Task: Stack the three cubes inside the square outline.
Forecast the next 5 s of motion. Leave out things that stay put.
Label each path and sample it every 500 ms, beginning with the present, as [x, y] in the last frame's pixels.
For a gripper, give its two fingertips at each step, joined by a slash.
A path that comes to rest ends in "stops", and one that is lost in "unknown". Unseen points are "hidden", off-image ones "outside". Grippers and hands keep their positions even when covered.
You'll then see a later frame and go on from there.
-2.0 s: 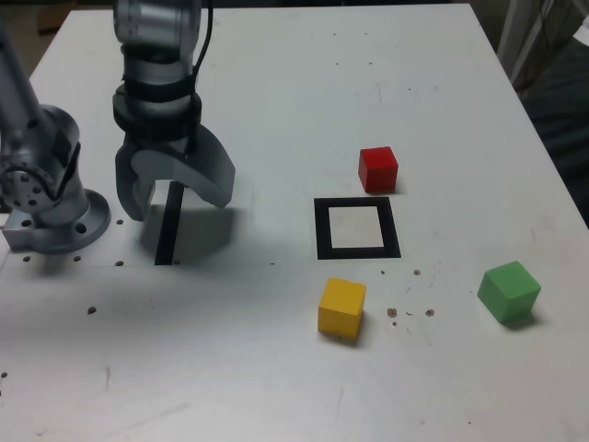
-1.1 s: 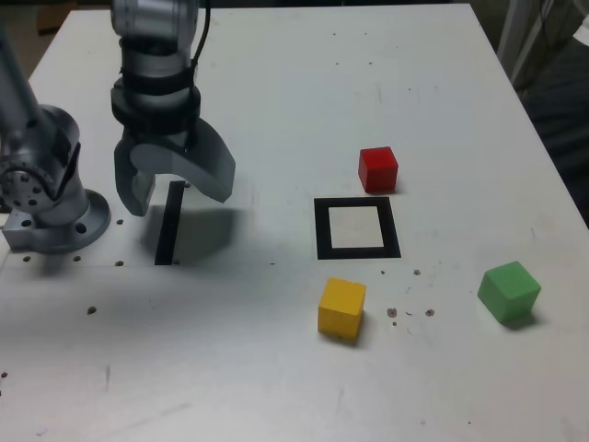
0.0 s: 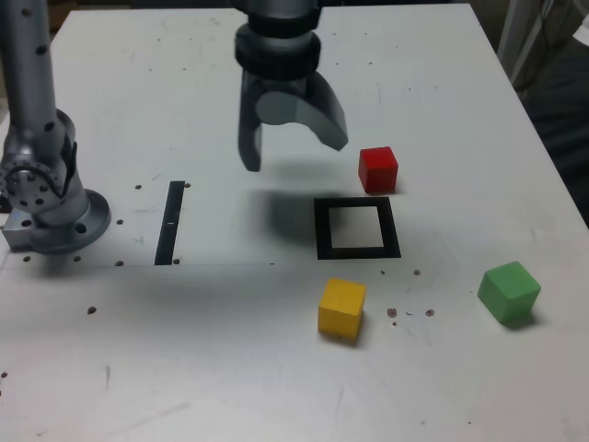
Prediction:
red cube: [378, 169] [378, 169] [378, 169] [378, 169] [378, 169] [377, 169] [364, 171] [341, 184] [343, 209] [355, 214] [356, 214]
gripper: [338, 166]/[261, 159] [391, 156]/[315, 150] [413, 161]/[342, 153] [411, 173]/[348, 163] [393, 180]/[355, 173] [377, 179]/[355, 175] [367, 166]/[343, 161] [346, 195]/[321, 189] [352, 220]/[327, 214] [397, 227]/[339, 214] [407, 217]/[330, 200]

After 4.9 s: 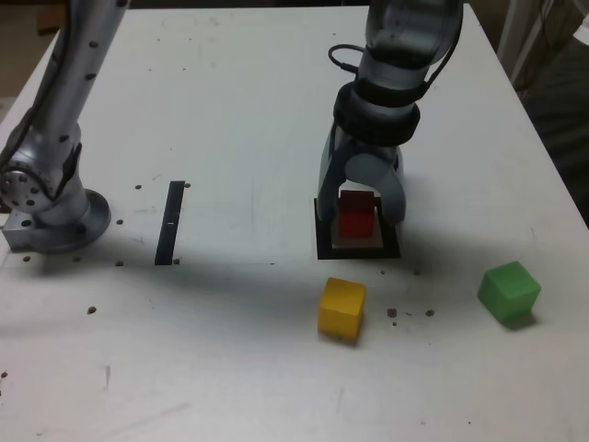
yellow cube: [341, 308] [341, 308] [341, 308] [341, 308] [339, 308] [334, 305] [320, 284] [329, 219] [345, 167] [353, 163] [358, 176]
gripper: [408, 225]/[333, 208] [400, 205]/[316, 185] [384, 259]/[295, 227] [381, 322]/[294, 283] [355, 343]/[301, 317] [329, 323]/[305, 312] [325, 314]/[301, 303] [339, 233]/[313, 224] [350, 181]/[325, 175] [362, 184]/[337, 178] [364, 198]/[340, 192]

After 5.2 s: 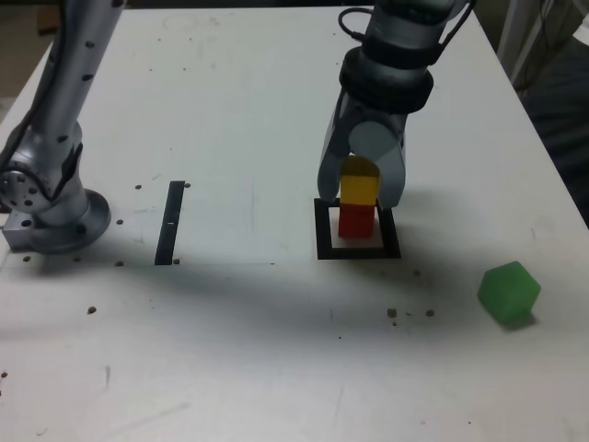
green cube: [509, 292] [509, 292] [509, 292] [509, 292] [509, 292] [509, 292] [509, 292] [506, 283] [498, 261] [490, 239] [452, 197]
gripper: [375, 205]/[341, 195] [417, 218]/[337, 194] [413, 187]/[330, 165] [481, 182]/[389, 150] [545, 259]/[460, 201] [543, 303]/[471, 233] [549, 326]/[482, 258] [541, 342]/[486, 284] [510, 312]/[488, 289] [507, 302]/[485, 279] [477, 218]/[449, 200]

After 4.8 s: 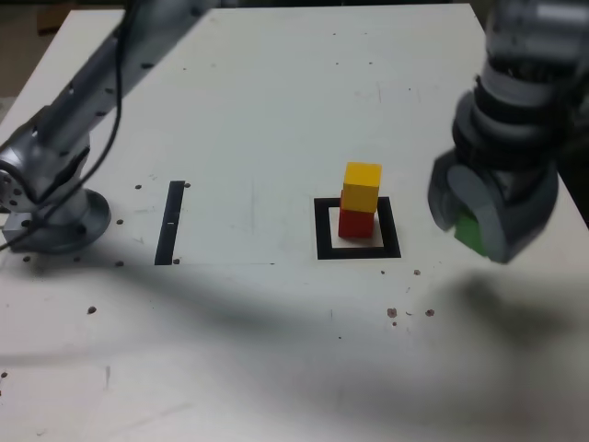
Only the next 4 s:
green cube: [485, 226] [403, 155] [358, 133] [357, 144] [359, 154] [358, 158] stops
gripper: [500, 250]/[474, 230] [418, 154]/[389, 142] [377, 147]/[346, 140] [374, 159]/[344, 153] [383, 171]/[344, 162] [419, 181]/[336, 160] [406, 155]/[319, 137] [324, 139]/[236, 120] [250, 162]/[164, 148]

